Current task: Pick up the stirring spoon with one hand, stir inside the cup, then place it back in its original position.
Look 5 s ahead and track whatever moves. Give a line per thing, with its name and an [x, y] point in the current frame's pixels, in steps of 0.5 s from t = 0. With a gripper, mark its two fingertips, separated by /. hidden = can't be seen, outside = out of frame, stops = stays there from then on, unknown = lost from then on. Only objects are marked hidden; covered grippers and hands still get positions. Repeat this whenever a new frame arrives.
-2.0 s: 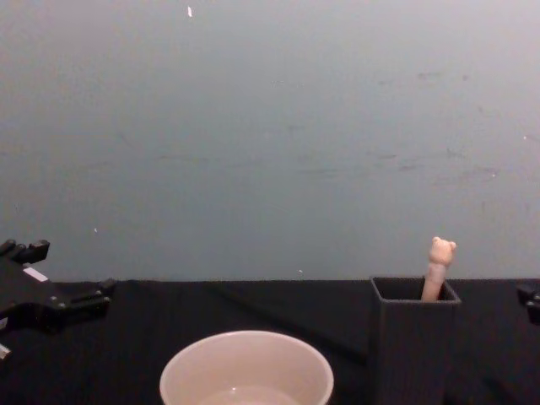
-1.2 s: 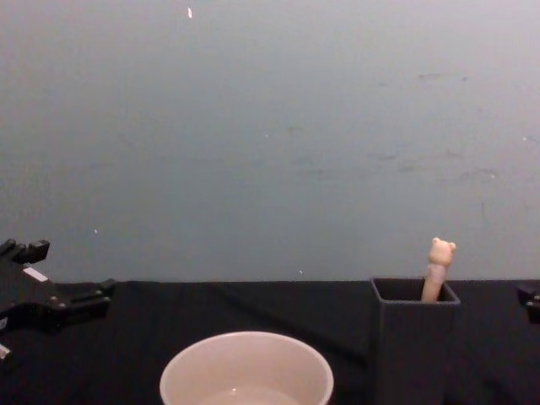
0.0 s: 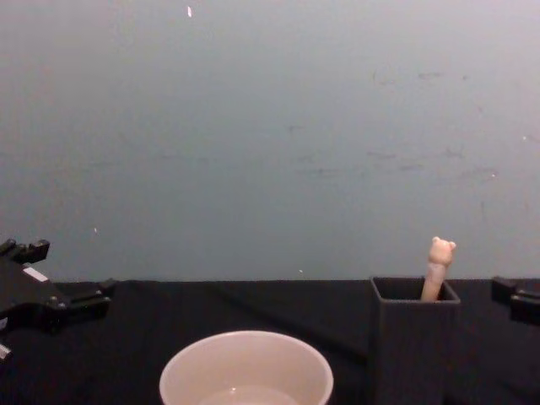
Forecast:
robot's right gripper: [501, 288]/outside [459, 267]/[509, 239] [442, 257]/[488, 235] [433, 264]/[478, 243] [426, 264]/[470, 246] [426, 264]/[470, 246] [427, 263]/[469, 246] [436, 259]/[459, 249] [445, 257]/[455, 253] stops

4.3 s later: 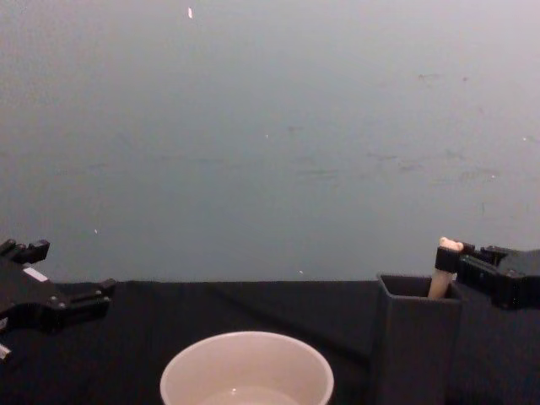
metal spoon with bear-topped handle: [429, 319] [431, 314] [435, 301] [443, 259] [435, 218] [428, 177] [384, 175] [333, 206] [294, 244] [280, 273] [266, 303]
robot's right gripper: [445, 257]/[455, 253] [446, 256]/[456, 252] [453, 236]/[463, 232] [476, 187]/[486, 184] [498, 131]/[508, 131] [471, 88]/[480, 89] [413, 96]/[422, 97] [356, 125]/[365, 125] [311, 160]/[321, 159] [285, 202]/[296, 197] [266, 240]/[276, 232]

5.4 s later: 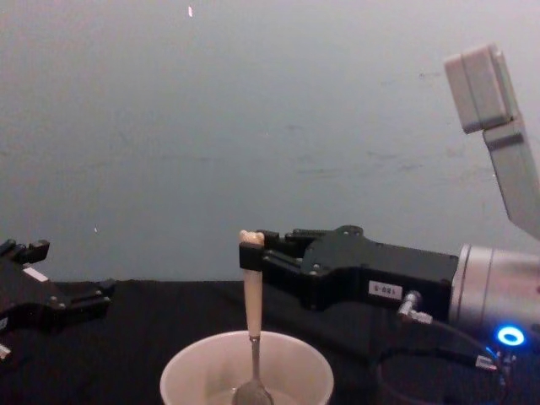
metal spoon with bear-topped handle: [254, 327] [254, 327] [254, 326] [217, 325] [223, 318] [238, 325] [239, 336] [238, 321] [241, 332] [243, 344] [257, 332]
robot's right gripper: [249, 253]/[259, 244] [248, 253]/[259, 245] [248, 253]/[259, 244] [202, 248]/[214, 240] [210, 242]/[223, 234] [251, 243]/[263, 236] [226, 263]/[238, 255] [234, 245]/[246, 239] [274, 248]/[286, 241] [251, 266]/[263, 259] [242, 250]/[254, 244]

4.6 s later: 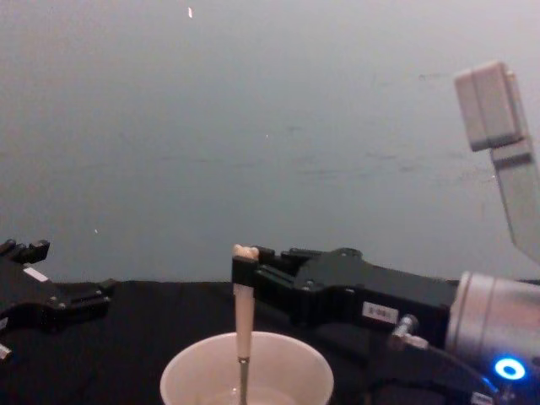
metal spoon with bear-topped handle: [244, 346] [261, 328] [266, 337] [254, 337] [255, 313] [273, 279] [316, 224] [382, 191] [408, 202] [424, 222] [432, 245]
robot's right gripper: [242, 268]/[254, 261] [249, 247]/[261, 240] [274, 259]/[286, 252] [242, 264]/[255, 257] [261, 238]/[273, 232] [279, 197]/[292, 194] [331, 135]/[344, 134] [407, 103]/[420, 102] [459, 107]/[472, 107] [466, 126]/[480, 125] [449, 168]/[462, 168]

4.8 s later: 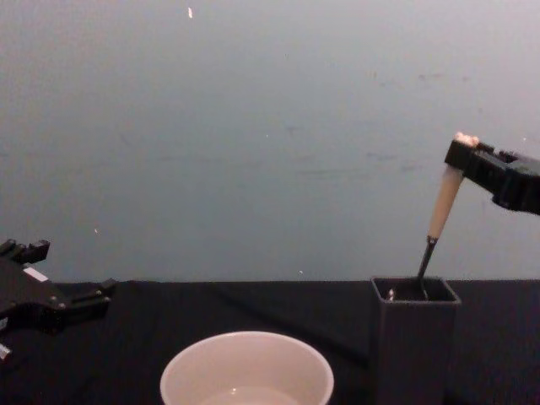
metal spoon with bear-topped handle: [434, 234] [428, 261] [423, 289] [422, 300] [423, 300] [427, 319] stops
robot's right gripper: [457, 153]/[470, 153] [443, 194]/[455, 194] [440, 221]/[452, 221] [442, 227]/[454, 228] [442, 228]/[454, 228] [428, 226]/[462, 226] [418, 225]/[472, 225] [490, 170]/outside [516, 283]/outside [517, 288]/outside [516, 288]/outside

